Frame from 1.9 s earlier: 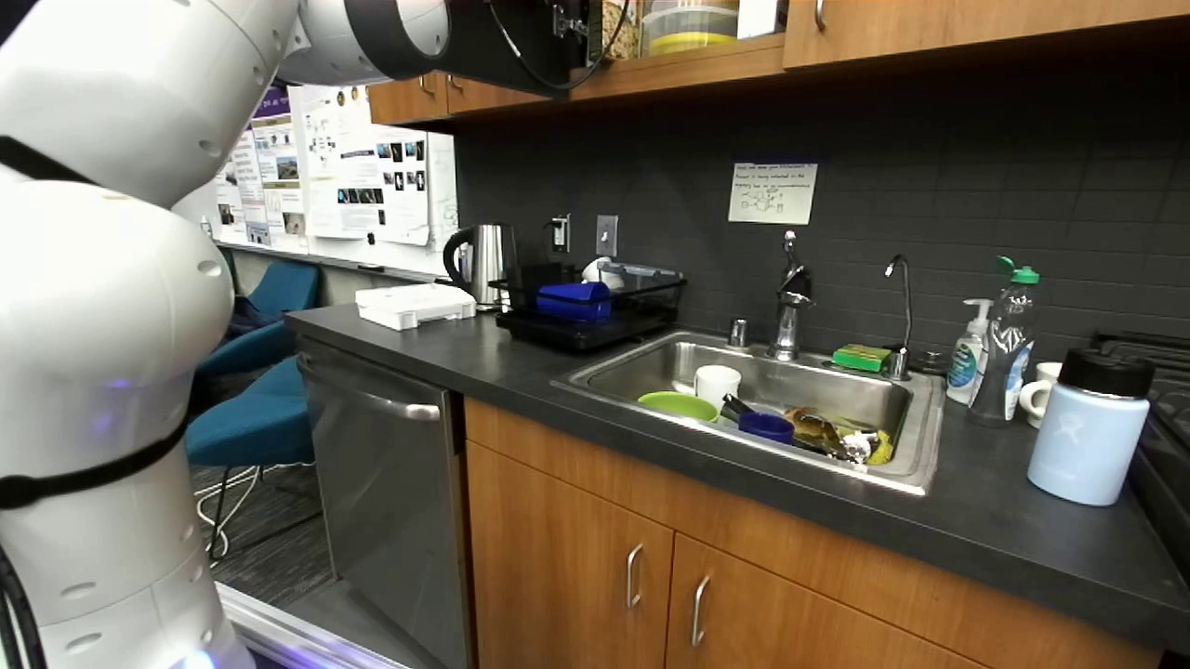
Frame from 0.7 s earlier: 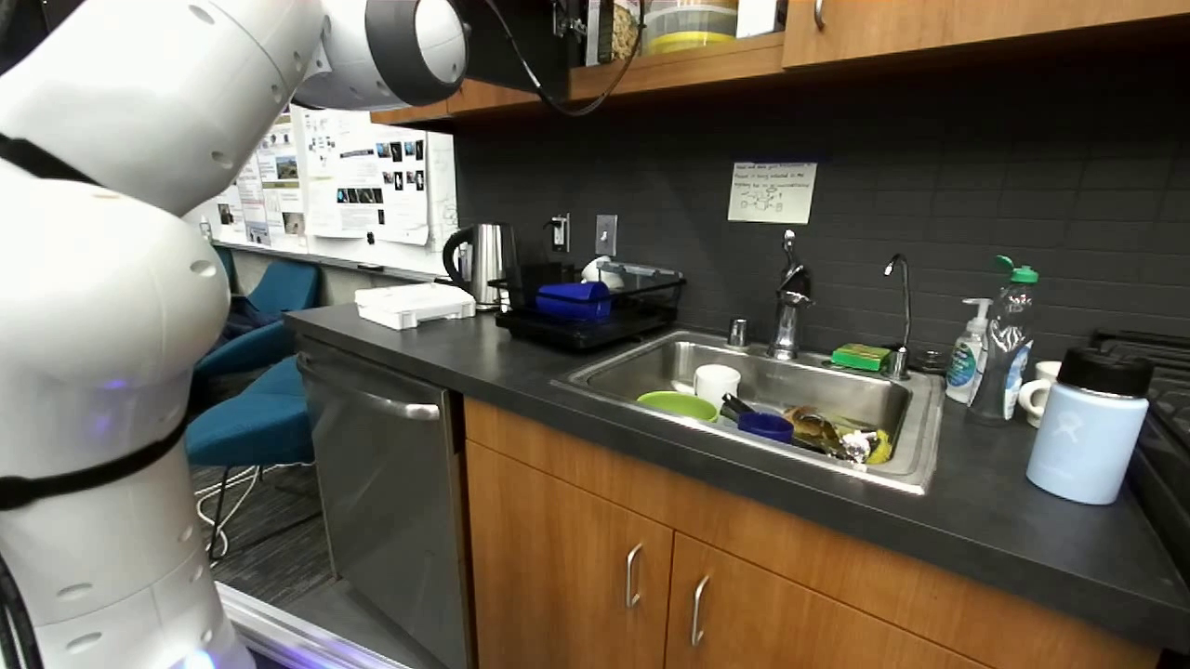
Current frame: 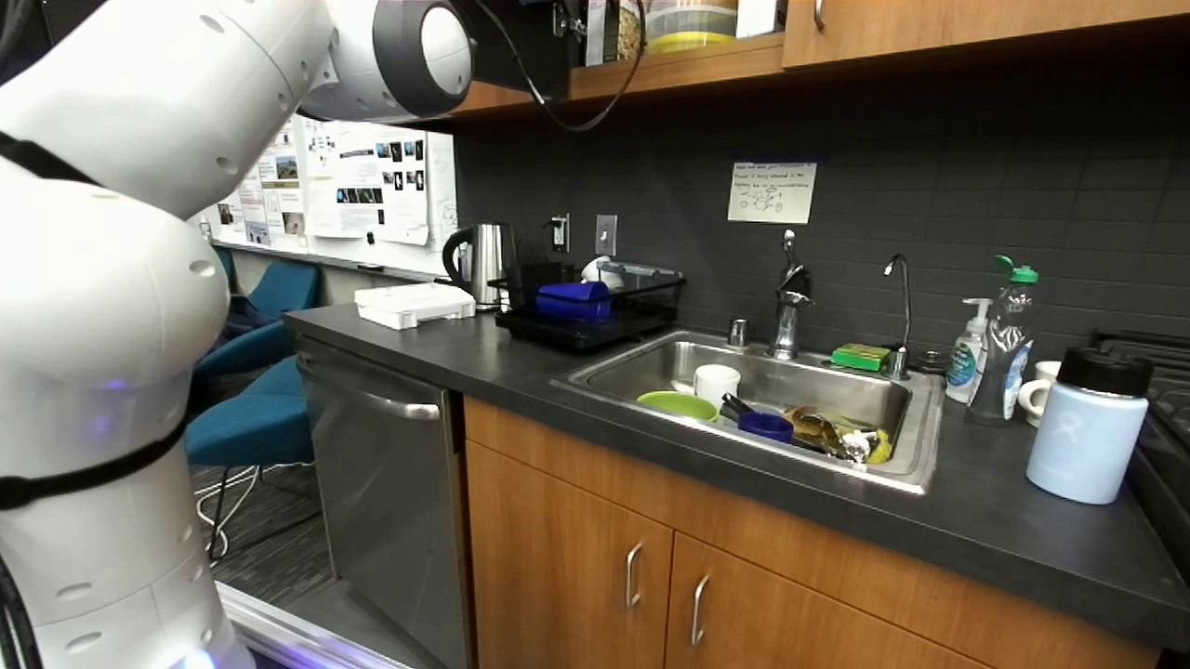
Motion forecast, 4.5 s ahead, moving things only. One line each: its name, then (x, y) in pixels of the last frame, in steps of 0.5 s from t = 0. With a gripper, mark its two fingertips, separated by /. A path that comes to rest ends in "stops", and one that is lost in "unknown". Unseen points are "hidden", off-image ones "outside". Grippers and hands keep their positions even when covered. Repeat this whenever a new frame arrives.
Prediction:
gripper: (617, 4)/(576, 10) (620, 7)/(579, 13) outside/(590, 1) outside outside outside outside outside outside outside

